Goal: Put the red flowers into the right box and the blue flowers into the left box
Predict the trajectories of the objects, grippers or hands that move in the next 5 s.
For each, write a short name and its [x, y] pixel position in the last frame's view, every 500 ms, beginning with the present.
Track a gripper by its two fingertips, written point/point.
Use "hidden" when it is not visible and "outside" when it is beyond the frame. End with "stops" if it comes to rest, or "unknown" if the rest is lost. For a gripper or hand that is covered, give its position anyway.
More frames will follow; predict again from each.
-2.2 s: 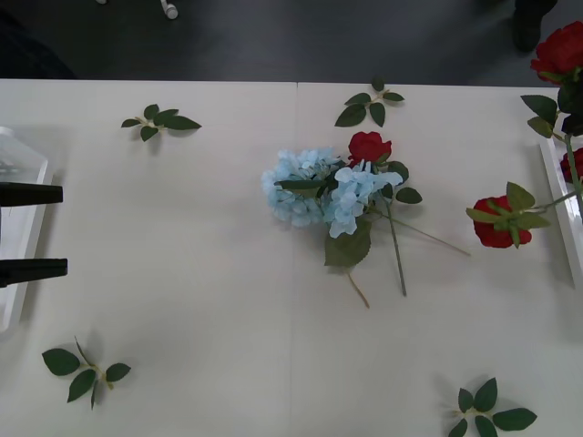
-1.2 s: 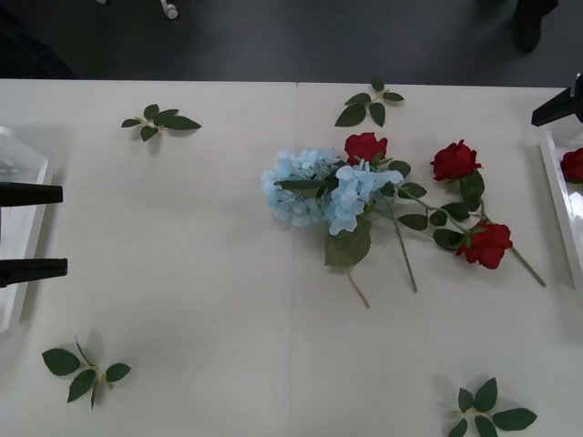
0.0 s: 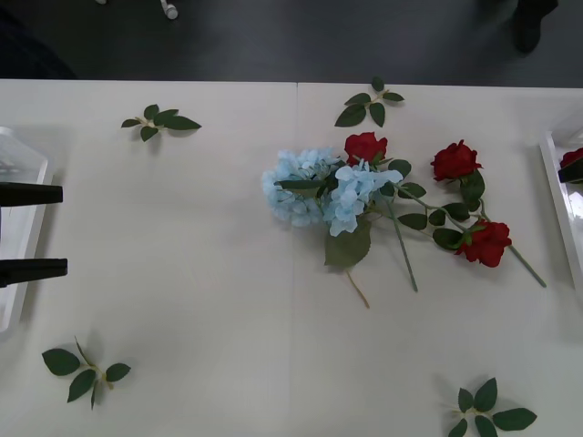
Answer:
red rose: [477, 198] [477, 198] [477, 198] [477, 198] [477, 198] [477, 198] [507, 168] [539, 136] [567, 107] hidden hidden
red rose: [449, 223] [449, 223] [449, 223] [440, 221] stops
robot's right gripper: [566, 176]/outside [533, 210]/[577, 190] [508, 228]/[547, 203] [490, 239]/[527, 212] [484, 244]/[520, 218] [495, 236]/[508, 226] [500, 230]/[500, 230] [533, 226]/[533, 225] outside outside outside

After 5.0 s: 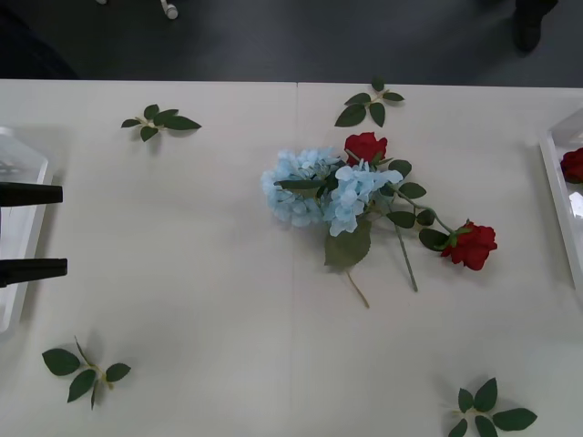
robot's right gripper: outside outside outside outside outside [517, 181]/[559, 210] [447, 184]/[469, 221] [426, 189]/[432, 225] [439, 197]/[440, 231] [426, 197]/[427, 231] [419, 208]/[420, 224]

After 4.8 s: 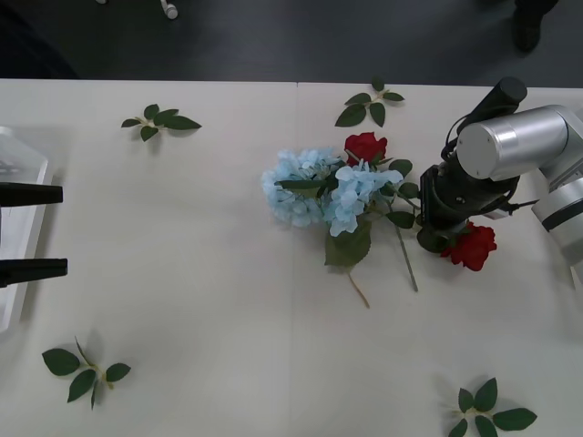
red rose: [435, 224] [438, 228] [461, 219] [533, 160] [560, 180] hidden hidden hidden hidden hidden hidden
robot's right gripper: [420, 200]/[421, 231] [419, 216]/[419, 216] [440, 210]/[440, 211] [543, 155]/[543, 156] outside outside outside outside outside outside outside

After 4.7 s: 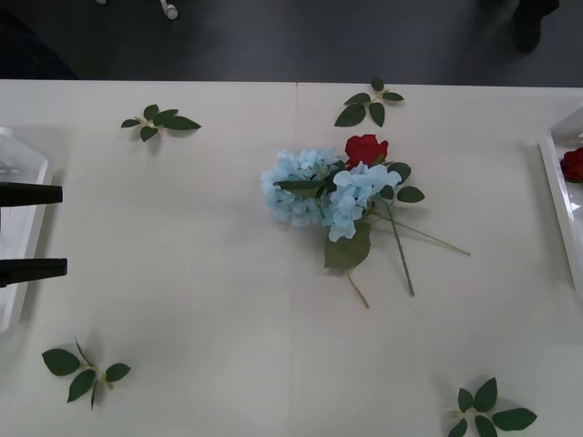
red rose: [384, 197] [384, 197] [384, 197] [384, 197] [384, 197] [384, 197] [384, 197] [385, 197] [386, 198] [386, 199] [410, 184]
blue hydrangea: [375, 218] [375, 218] [375, 218] [375, 218] [375, 218] [375, 218] [375, 218] [374, 219] [373, 220] [373, 220] [392, 203]
robot's right gripper: outside outside [509, 159]/[560, 147] [438, 195]/[483, 178] [405, 212]/[447, 194] [401, 222]/[442, 204] [387, 246]/[425, 228] [364, 238]/[401, 221] [377, 242]/[414, 229] [387, 238]/[409, 230] [401, 230]/[402, 230]

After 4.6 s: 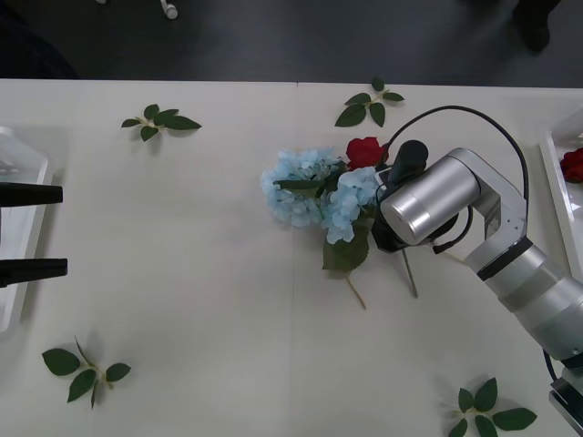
red rose: [386, 199] [416, 180] [445, 160] [465, 154] [452, 203] [449, 213] stops
blue hydrangea: [373, 220] [397, 199] [421, 177] [437, 169] [420, 220] [415, 231] stops
robot's right gripper: [391, 236]/[405, 231] [403, 228]/[404, 228] [435, 208]/[436, 207] [482, 189]/[483, 189] [468, 190]/[502, 183] [463, 187]/[521, 175] [474, 192]/[533, 183] [486, 193]/[545, 189] [453, 193]/[505, 188] [447, 206]/[497, 199] [432, 217]/[479, 211]

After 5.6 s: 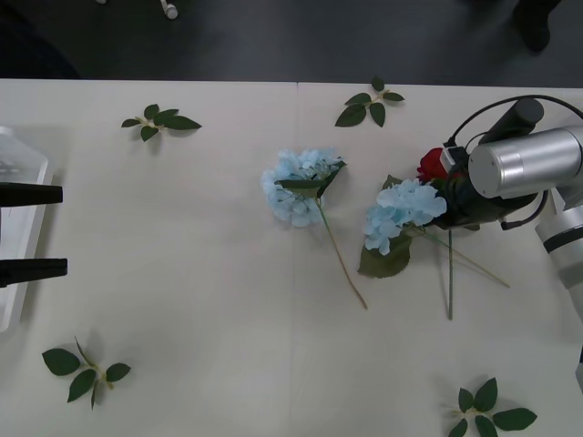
red rose: [449, 213] [452, 214] [459, 213] [499, 196] hidden hidden hidden hidden hidden hidden hidden
robot's right gripper: [426, 221]/[472, 213] [441, 223]/[462, 219] [452, 221]/[453, 221] [499, 202]/[500, 201] outside outside outside outside outside outside [565, 139]/outside

